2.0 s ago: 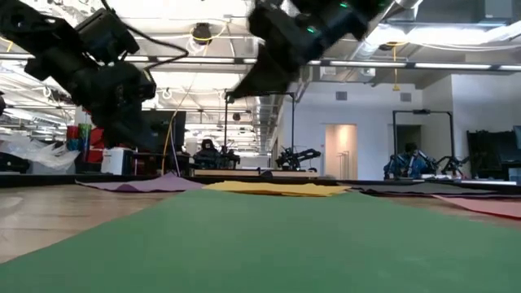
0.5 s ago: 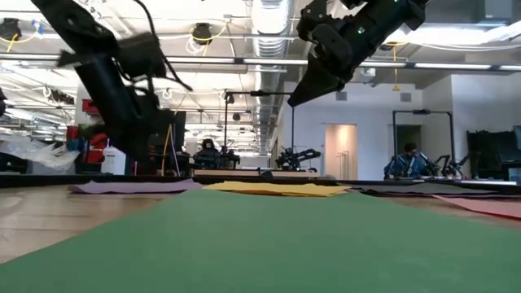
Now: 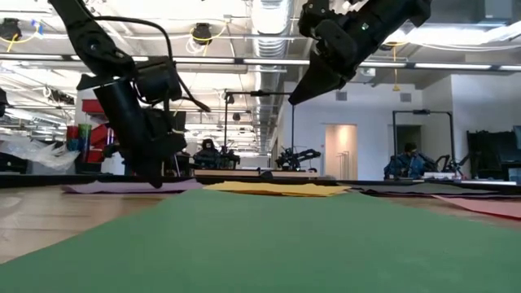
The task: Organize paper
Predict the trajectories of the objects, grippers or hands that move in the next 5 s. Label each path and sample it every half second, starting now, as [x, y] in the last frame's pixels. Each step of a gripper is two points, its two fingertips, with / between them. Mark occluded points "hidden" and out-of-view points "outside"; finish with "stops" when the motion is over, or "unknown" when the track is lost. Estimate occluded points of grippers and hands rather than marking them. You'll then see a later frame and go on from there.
purple paper sheet: [135, 186] [115, 186] [108, 186] [112, 186] stops
robot's left gripper: [154, 189]/[154, 189] [125, 190]/[125, 190] [126, 182]/[126, 182] [148, 187]/[148, 187] [141, 189]/[141, 189] [151, 183]/[151, 183] [171, 151]/[171, 151] [182, 121]/[182, 121] [182, 127]/[182, 127] stops
robot's right gripper: [291, 101]/[291, 101] [292, 102]/[292, 102] [292, 102]/[292, 102] [293, 103]/[293, 103] [295, 105]/[295, 105] [295, 103]/[295, 103] [366, 152]/[366, 152] [375, 174]/[376, 172] [371, 180]/[373, 175] [371, 182]/[372, 178] [371, 199]/[372, 194]

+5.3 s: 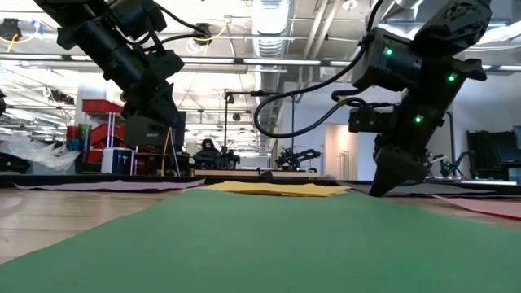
black paper sheet: [423, 188] [412, 186] [401, 185] [377, 168] [361, 157] [356, 155] [352, 153] [334, 152] [275, 160] [156, 181] [46, 192]
robot's left gripper: [182, 127]/[182, 127] [182, 127]/[182, 127] [184, 125]/[184, 125] [208, 111]/[208, 111] [268, 105]/[265, 108] [302, 111]/[299, 116] [306, 107]/[304, 110] [304, 120]/[304, 120] [244, 106]/[244, 106] [76, 111]/[76, 111] outside
robot's right gripper: [373, 197]/[373, 195] [372, 189]/[372, 189] [358, 166]/[358, 166] [341, 120]/[341, 120] [332, 91]/[332, 91] [328, 89]/[328, 89] [321, 84]/[321, 84] [317, 82]/[317, 82] [313, 64]/[313, 64] [318, 27]/[318, 27] [318, 27]/[318, 27]

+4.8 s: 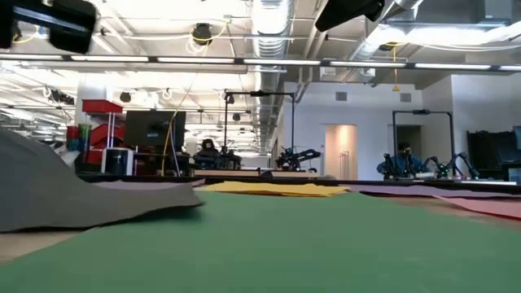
black paper sheet: [61, 194] [24, 189] [15, 195] [16, 197] [20, 204] [20, 204] [20, 204] [20, 205] [15, 202] stops
robot's left gripper: outside outside outside outside outside outside [40, 168]/[40, 168] [17, 209]/[17, 209] outside outside [120, 120]/[120, 120]
robot's right gripper: [318, 27]/[318, 27] [319, 26]/[319, 26] [323, 22]/[323, 22] [323, 21]/[323, 21] [323, 21]/[323, 21] [327, 20]/[327, 20] [329, 23]/[329, 23] [329, 23]/[329, 23] [330, 23]/[330, 23] [333, 18]/[333, 18] [370, 100]/[370, 100]

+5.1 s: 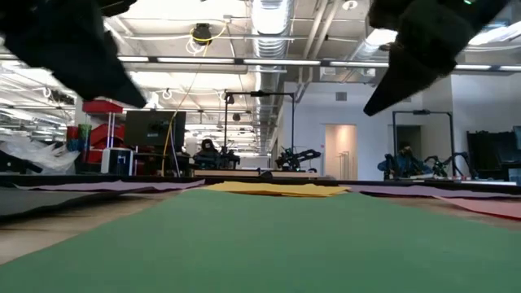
purple paper sheet: [423, 191] [423, 191] [423, 191] [419, 190] [412, 188] [395, 170] [384, 162] [381, 160] [378, 158] [375, 156] [372, 153]
robot's left gripper: [140, 105]/[140, 105] [209, 69]/[209, 69] [227, 104]/[227, 104] [225, 118]/[225, 118] [228, 116]/[228, 116] [253, 120]/[253, 120] [280, 93]/[279, 94] [313, 116]/[312, 119] [323, 104]/[322, 106] stops
robot's right gripper: [367, 111]/[367, 111] [377, 148]/[377, 148] [360, 184]/[361, 180] [358, 193]/[359, 186] [356, 178]/[356, 178] [342, 121]/[342, 121] [336, 104]/[336, 104] [333, 101]/[333, 101] [332, 101]/[332, 101] [325, 93]/[325, 93] [321, 89]/[321, 89]

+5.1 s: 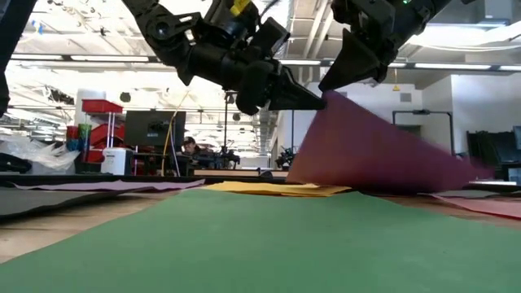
purple paper sheet: [371, 153] [397, 155] [330, 162] [251, 171] [202, 167] [165, 162] [119, 167] [78, 172] [83, 174] [91, 175] [96, 175]
yellow paper sheet: [277, 189] [280, 189] [278, 189] [271, 189] [260, 189] stops
robot's left gripper: [324, 107]/[324, 107] [336, 126]/[336, 126] [279, 120]/[279, 120] [223, 144]/[223, 144] [182, 131]/[182, 131] [131, 131]/[131, 131] [108, 131]/[108, 131] [51, 138]/[51, 138] [73, 133]/[73, 133] [68, 129]/[68, 129] [83, 123]/[83, 123]
robot's right gripper: [321, 89]/[321, 89] [314, 80]/[314, 80] [321, 58]/[321, 58] [326, 66]/[326, 66] [330, 72]/[330, 72] stops

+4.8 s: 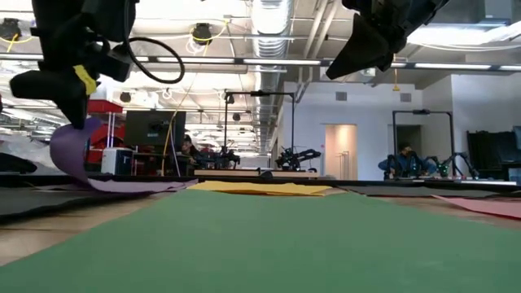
purple paper sheet: [94, 175] [99, 175] [105, 179] [108, 181] [102, 181] [98, 179] [100, 179] [103, 179] [107, 179] [114, 181] [119, 181]
robot's left gripper: [81, 124]/[81, 124] [85, 124]/[85, 124] [85, 134]/[81, 138] [77, 134]/[73, 139] [66, 137]/[61, 140] [58, 137]/[53, 139] [79, 132]/[75, 138] [77, 128]/[73, 136] [85, 128]/[79, 136] [88, 127]/[80, 136] [89, 130]/[83, 137]

